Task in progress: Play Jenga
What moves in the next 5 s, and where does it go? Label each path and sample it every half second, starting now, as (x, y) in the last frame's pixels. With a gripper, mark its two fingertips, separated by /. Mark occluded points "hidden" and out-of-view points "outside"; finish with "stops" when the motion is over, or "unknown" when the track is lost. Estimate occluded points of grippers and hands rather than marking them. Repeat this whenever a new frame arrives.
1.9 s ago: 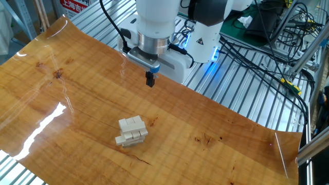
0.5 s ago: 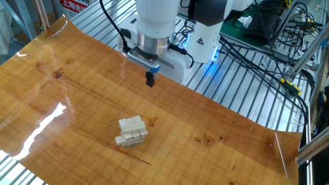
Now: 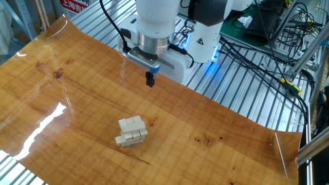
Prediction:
gripper: (150, 85)/(150, 85) (150, 85)/(150, 85) (150, 85)/(150, 85) (152, 84)/(152, 84) (152, 85)/(152, 85) (149, 88)/(149, 88) (145, 90)/(145, 90) (142, 94)/(142, 94) (137, 98)/(137, 98) (134, 102)/(134, 102) (134, 105)/(134, 105)

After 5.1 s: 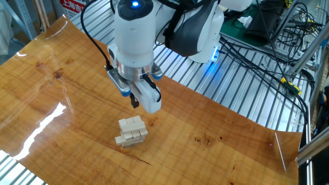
gripper: (135, 106)/(135, 106) (135, 108)/(135, 108) (136, 108)/(136, 108) (137, 108)/(137, 108) (137, 108)/(137, 108) (135, 112)/(135, 112) (131, 117)/(131, 117) (127, 123)/(127, 123) (122, 135)/(122, 135) (122, 137)/(122, 137) (122, 138)/(122, 138)

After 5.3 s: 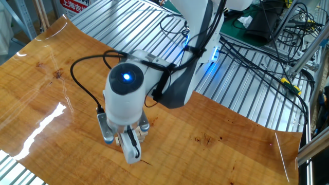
gripper: (122, 138)/(122, 138) (122, 138)/(122, 138) (122, 138)/(122, 138) (115, 133)/(124, 155) (108, 133)/(120, 152) (113, 133)/(125, 152) (118, 131)/(129, 151) (115, 132)/(126, 153) stops

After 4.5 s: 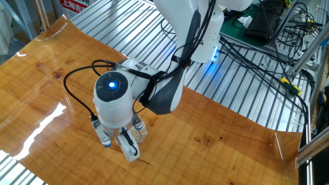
gripper: (115, 133)/(126, 153) (115, 133)/(126, 153) (115, 133)/(126, 153) (118, 142)/(120, 147) (118, 143)/(120, 147) (121, 142)/(123, 147) stops

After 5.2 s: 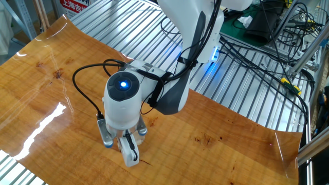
wooden Jenga block: (130, 143) (130, 145) (131, 145) (131, 145) (132, 145) (133, 145) (133, 144) (133, 145) (135, 146) (140, 149) (145, 149)
gripper: (121, 144)/(122, 149) (121, 145)/(123, 150) (122, 145)/(124, 150) (122, 146)/(124, 151) (122, 146)/(124, 151) (123, 146)/(125, 150) (124, 145)/(126, 150) (124, 146)/(126, 150) (125, 146)/(127, 151) (130, 148)/(132, 153) (132, 148)/(134, 154)

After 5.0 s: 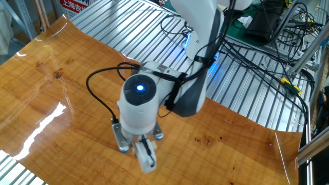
wooden Jenga block: (145, 149) (150, 149) (151, 148) (152, 148) (152, 148) (152, 148) (149, 155) stops
gripper: (132, 148)/(134, 154) (141, 150)/(143, 155) (142, 149)/(145, 154) (142, 149)/(145, 154) (142, 149)/(145, 154) (142, 149)/(145, 154) (142, 149)/(145, 154) (139, 143)/(149, 161) (137, 142)/(151, 162) (138, 142)/(153, 162) (138, 140)/(154, 160)

